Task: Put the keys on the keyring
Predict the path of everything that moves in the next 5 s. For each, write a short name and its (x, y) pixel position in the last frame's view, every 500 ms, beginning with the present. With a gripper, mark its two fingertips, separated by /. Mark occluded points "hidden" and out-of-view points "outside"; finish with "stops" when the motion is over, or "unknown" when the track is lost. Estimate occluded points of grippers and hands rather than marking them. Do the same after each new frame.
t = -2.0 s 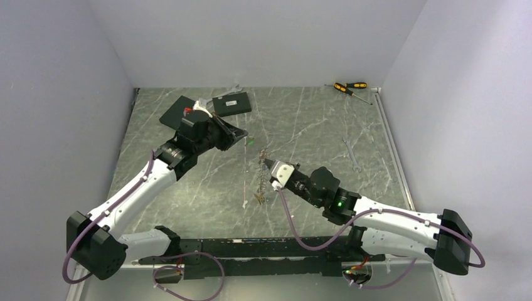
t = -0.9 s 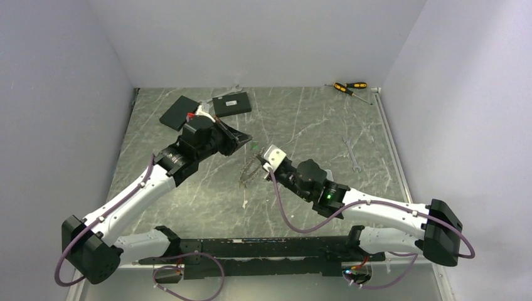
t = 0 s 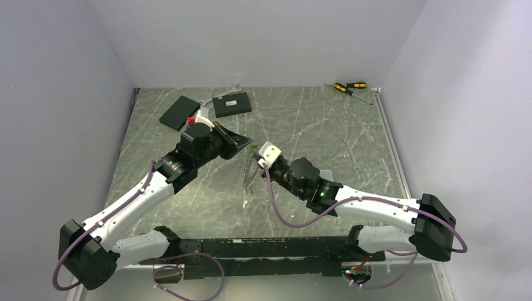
large metal keyring with keys: (249, 172) (251, 171) (251, 170) (278, 170) (284, 173) (287, 176) stops
green-headed key: (253, 149) (246, 165) (235, 174) (236, 175) (236, 175) (236, 175) (236, 175) (239, 174) stops
robot's left gripper: (251, 139)/(251, 139) (252, 140)/(252, 140) (249, 141)/(249, 141) (225, 158)/(244, 159) (230, 173)/(242, 168) (228, 172)/(235, 163) (229, 172)/(234, 164) (231, 171)/(235, 165) (233, 167)/(238, 161) stops
robot's right gripper: (253, 155)/(253, 155) (254, 154)/(254, 154) (257, 153)/(257, 153) (281, 155)/(281, 155) (289, 158)/(289, 158) (296, 160)/(296, 160) (299, 164)/(299, 164) stops

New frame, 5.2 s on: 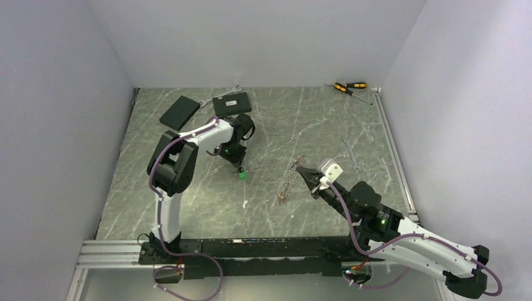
large metal keyring with keys: (290, 178) (289, 180) (283, 181) (274, 179) (266, 179) (262, 182) (265, 182) (259, 177) stops
green-headed key: (242, 173) (243, 171) (244, 156) (248, 145) (251, 146) (257, 147) (259, 152) (260, 157) stops
robot's left gripper: (237, 168)/(239, 165) (241, 164)/(241, 164) (242, 155)/(242, 155) (244, 135)/(244, 135) (249, 141)/(249, 141) (254, 140)/(254, 140) (257, 146)/(257, 146) (259, 149)/(259, 149) stops
robot's right gripper: (297, 167)/(297, 167) (297, 167)/(297, 167) (293, 169)/(293, 168) (280, 164)/(280, 164) (273, 165)/(273, 165) (266, 169)/(266, 169) (266, 165)/(266, 165) (264, 163)/(264, 163) stops

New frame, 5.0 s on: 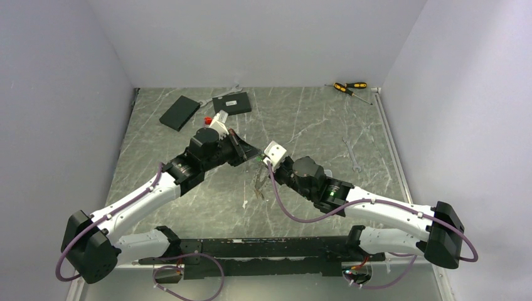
large metal keyring with keys: (261, 175) (260, 175) (260, 176) (260, 176) (261, 175) (262, 176) (267, 183) (269, 187) (269, 189) stops
green-headed key: (262, 157) (260, 160) (259, 160) (260, 161) (263, 163) (264, 165) (266, 174) (268, 178) (268, 181) (266, 195) (268, 189)
robot's left gripper: (261, 151)/(261, 151) (260, 151)/(260, 151) (260, 151)/(260, 151) (259, 151)/(260, 151) (254, 153)/(262, 149) (250, 150)/(257, 153) (252, 158)/(258, 167) (257, 169)/(258, 175) (264, 173)/(264, 182) (268, 176)/(268, 182) (272, 177)/(272, 181)
robot's right gripper: (265, 159)/(265, 159) (265, 159)/(266, 159) (266, 159)/(266, 159) (266, 159)/(266, 159) (266, 159)/(266, 159) (266, 160)/(266, 160) (271, 168)/(271, 168) (273, 175)/(273, 175) stops

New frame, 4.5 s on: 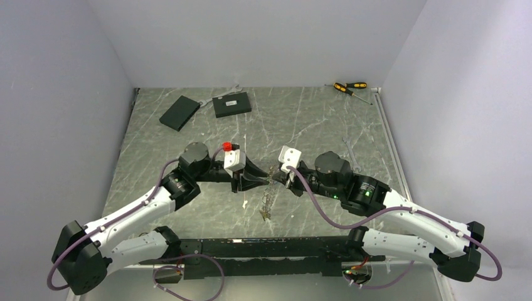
green-headed key: (266, 196) (268, 188) (269, 187) (269, 186) (269, 187) (271, 185) (271, 186) (267, 189) stops

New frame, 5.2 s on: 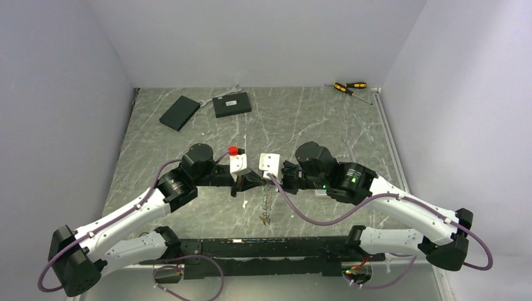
large metal keyring with keys: (267, 197) (270, 194) (273, 190) (274, 189) (271, 190) (273, 190) (273, 191) stops
robot's left gripper: (266, 183)/(266, 183) (263, 168)/(265, 184) (264, 167)/(265, 177) (269, 166)/(270, 175) (271, 167)/(272, 175) (273, 172)/(273, 178) (274, 173)/(273, 179) (274, 175)/(274, 177) stops
robot's right gripper: (268, 181)/(268, 180) (271, 178)/(271, 178) (276, 174)/(276, 174) (276, 175)/(276, 175) (277, 175)/(277, 175) (277, 174)/(277, 174) (276, 176)/(276, 176) (275, 177)/(275, 177) (275, 178)/(275, 178) (276, 178)/(276, 177) (275, 179)/(277, 173)

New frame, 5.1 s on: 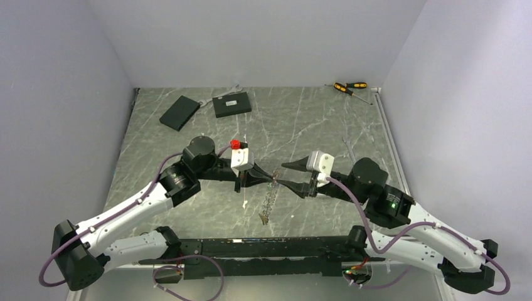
robot's left gripper: (273, 179)/(273, 179) (271, 178)/(271, 178) (270, 179)/(270, 179) (270, 180)/(270, 180) (270, 180)/(270, 180) (270, 180)/(270, 180) (270, 180)/(270, 180) (270, 180)/(270, 180) (270, 180)/(270, 180) (269, 171)/(269, 182) (268, 166)/(269, 177)
robot's right gripper: (277, 179)/(281, 165) (277, 183)/(281, 165) (273, 182)/(275, 170) (272, 182)/(273, 172) (272, 182)/(273, 174) (271, 183)/(271, 178) (270, 182)/(271, 178) (271, 183)/(272, 175) (271, 180)/(271, 177) stops

